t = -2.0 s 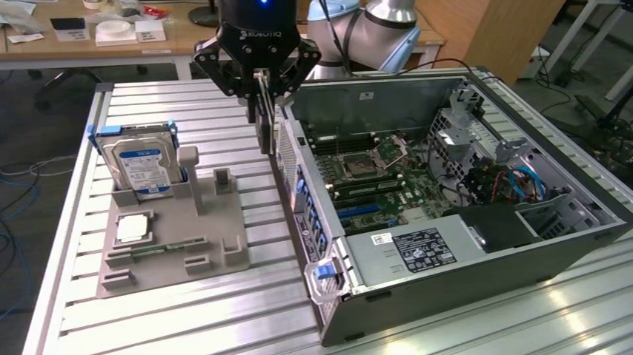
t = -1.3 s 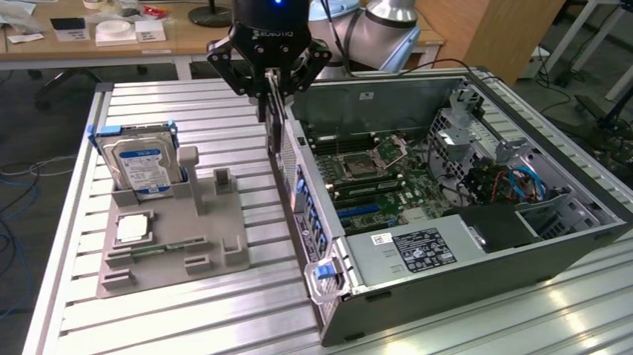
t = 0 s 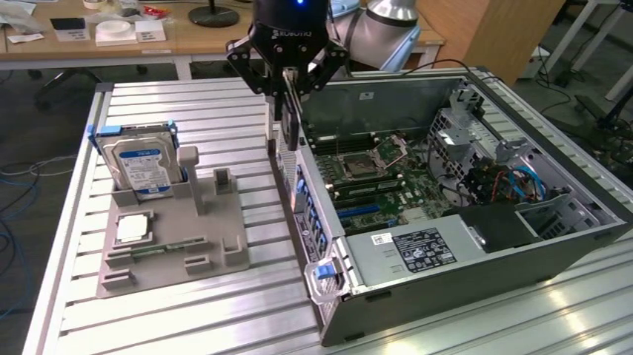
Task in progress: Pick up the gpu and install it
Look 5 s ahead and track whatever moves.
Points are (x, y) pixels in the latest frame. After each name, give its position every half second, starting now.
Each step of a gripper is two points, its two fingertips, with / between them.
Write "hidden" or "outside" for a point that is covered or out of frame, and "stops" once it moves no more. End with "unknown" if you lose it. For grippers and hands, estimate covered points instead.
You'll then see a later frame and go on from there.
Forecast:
graphics card: (290, 108) (298, 108) (304, 107) (311, 106) (316, 106) (321, 106) (327, 105) (333, 105) (337, 104) (341, 104) (344, 104)
gripper: (291, 116)/(277, 117) (297, 115)/(283, 116) (303, 115)/(289, 116) (309, 114)/(295, 115) (314, 114)/(300, 115) (319, 114)/(306, 114) (324, 113)/(311, 114) (330, 113)/(317, 114) (335, 112)/(322, 113) (339, 112)/(326, 113) (344, 111)/(331, 112)

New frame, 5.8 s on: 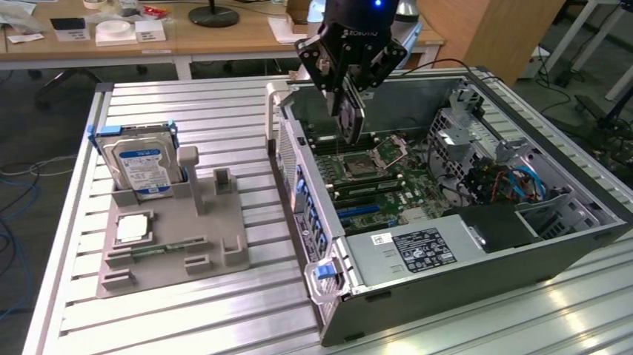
graphics card: (349, 104) (349, 104) (349, 104) (354, 103) (364, 102) (375, 101) (386, 100) (398, 99) (410, 97) (422, 96) (428, 95)
gripper: (345, 111)/(333, 112) (346, 111)/(333, 112) (346, 111)/(333, 112) (348, 111)/(336, 112) (359, 110)/(346, 111) (366, 110)/(353, 111) (376, 109)/(364, 110) (388, 107)/(377, 109) (401, 107)/(389, 108) (414, 106)/(403, 107) (426, 105)/(415, 106)

